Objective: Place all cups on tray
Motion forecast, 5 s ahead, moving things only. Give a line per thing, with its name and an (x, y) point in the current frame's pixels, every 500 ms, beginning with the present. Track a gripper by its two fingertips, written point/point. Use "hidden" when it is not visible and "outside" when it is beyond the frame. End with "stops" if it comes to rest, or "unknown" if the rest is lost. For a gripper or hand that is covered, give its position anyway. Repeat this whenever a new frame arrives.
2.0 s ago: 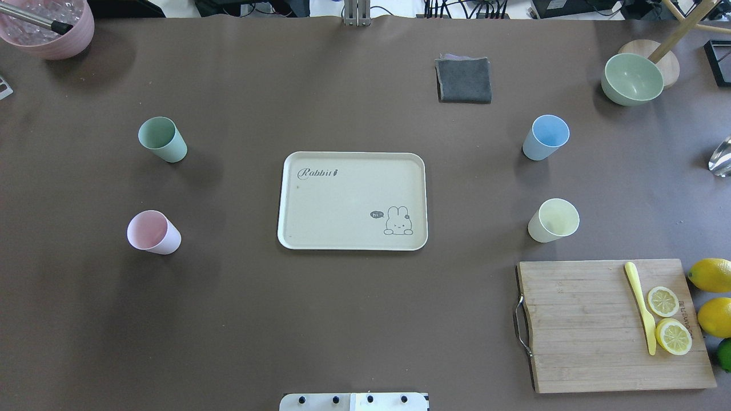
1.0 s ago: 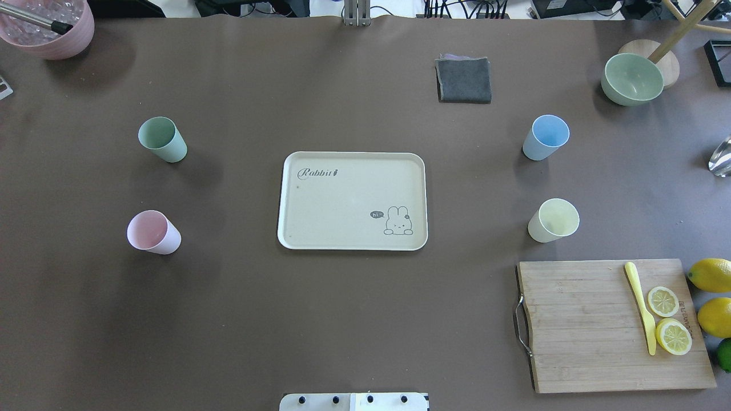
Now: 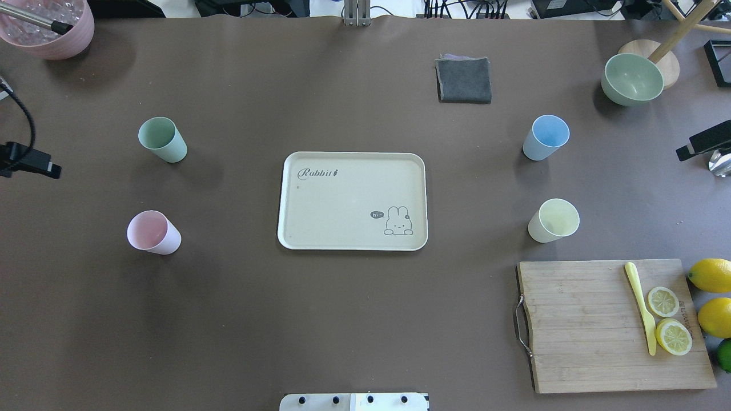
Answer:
pink cup: (154, 233) (154, 233) (154, 233) (154, 233) (182, 225) (212, 216) (246, 208) (290, 213) (295, 214) (301, 215) (302, 215)
pale yellow cup: (554, 220) (554, 220) (554, 220) (554, 220) (539, 214) (523, 207) (502, 199) (450, 197) (429, 201) (409, 205) (408, 206)
robot's left gripper: (16, 172)/(60, 174) (97, 211)/(140, 211) (106, 225)/(149, 227) (112, 230)/(152, 232) (132, 232)/(144, 232) (154, 225)/(155, 225) (229, 208)/(230, 208) (281, 215)/(282, 215) (289, 214)/(290, 214) (271, 202)/(292, 202) (180, 139)/(224, 145)
robot's right gripper: (680, 156)/(720, 150) (631, 184)/(672, 177) (598, 205)/(637, 199) (570, 203)/(607, 199) (561, 213)/(588, 210) (565, 213)/(566, 213) (518, 199)/(519, 199) (450, 196)/(451, 197) (426, 204)/(428, 204) (417, 193)/(447, 196) (492, 138)/(535, 141)

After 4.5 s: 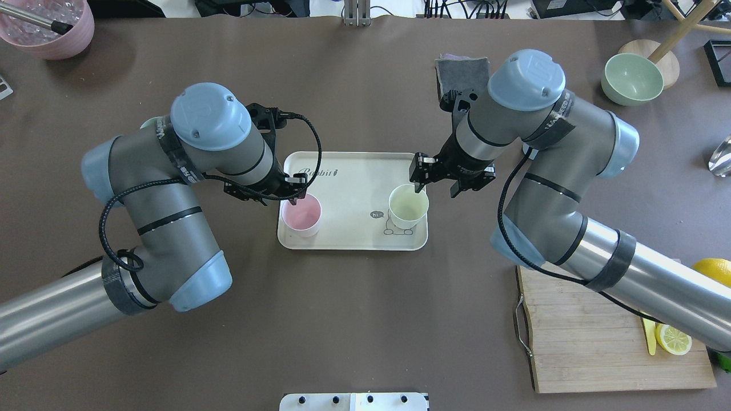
green cup: (162, 139) (162, 139) (162, 139) (162, 139) (162, 139) (172, 138) (220, 130) (267, 137) (310, 158) (311, 161) (312, 164)
blue cup: hidden hidden hidden (546, 137) (546, 137) (535, 140) (479, 136) (435, 146) (407, 168) stops
robot's left gripper: (269, 200)/(291, 200) (175, 136)/(219, 143) (123, 115)/(166, 125) (117, 117)/(160, 127) (123, 127)/(161, 135) (151, 134)/(162, 136) (192, 120)/(193, 120) (264, 142)/(265, 142) (294, 158)/(295, 158) (291, 160)/(307, 160) (235, 134)/(277, 135)
robot's right gripper: (419, 190)/(450, 194) (497, 137)/(540, 139) (562, 126)/(605, 124) (568, 126)/(607, 124) (558, 142)/(591, 140) (560, 142)/(565, 142) (510, 130)/(511, 130) (437, 153)/(438, 153) (423, 171)/(424, 171) (415, 167)/(433, 168) (458, 124)/(500, 130)

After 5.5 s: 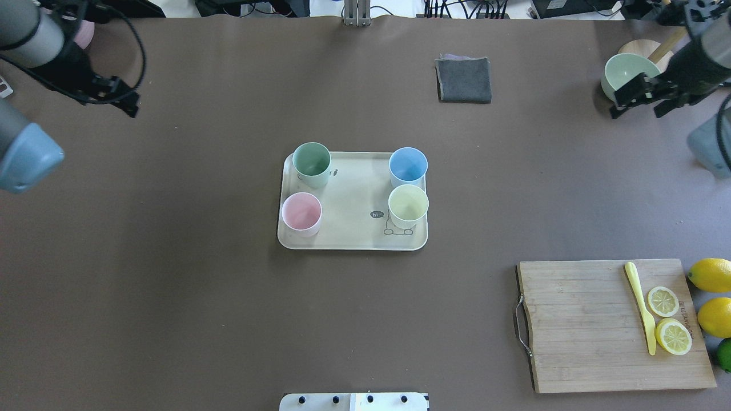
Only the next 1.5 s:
robot's left gripper: (93, 103)/(138, 114) outside outside outside
robot's right gripper: (609, 116)/(652, 114) outside outside outside

